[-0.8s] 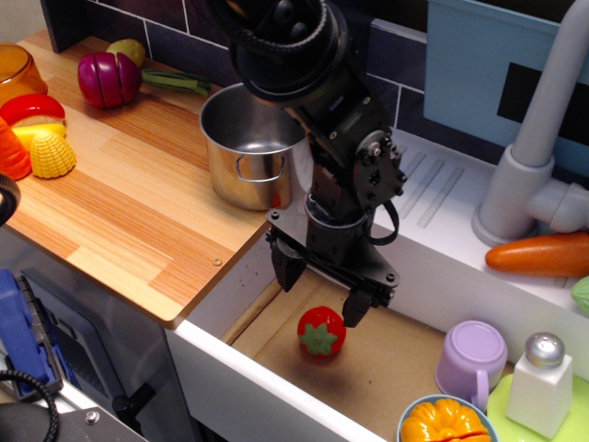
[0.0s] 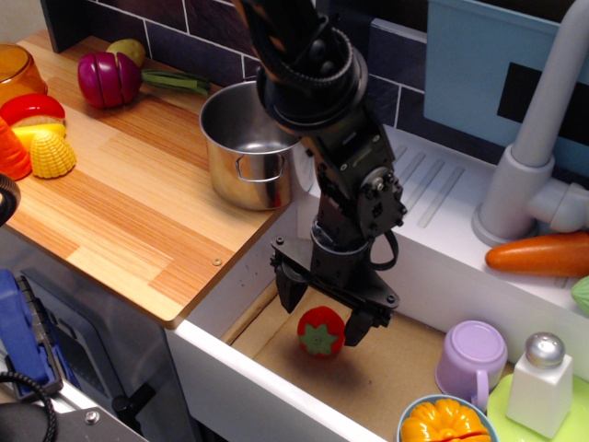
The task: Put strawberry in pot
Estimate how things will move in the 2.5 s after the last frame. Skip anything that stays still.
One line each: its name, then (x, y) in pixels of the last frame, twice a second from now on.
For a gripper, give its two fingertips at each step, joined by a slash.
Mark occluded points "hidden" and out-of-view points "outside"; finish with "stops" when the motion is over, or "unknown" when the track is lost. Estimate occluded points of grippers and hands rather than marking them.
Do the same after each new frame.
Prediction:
red toy strawberry: (321, 332) (320, 333) (319, 333) (309, 277) (283, 150) (264, 79)
steel pot: (259, 146) (259, 146) (259, 146) (259, 146) (252, 141) (249, 138)
black robot gripper: (289, 312)/(351, 345) (291, 321)/(348, 350) (294, 331)/(345, 355) (279, 271)/(336, 302) (257, 149)/(309, 180) (245, 81)/(287, 109)

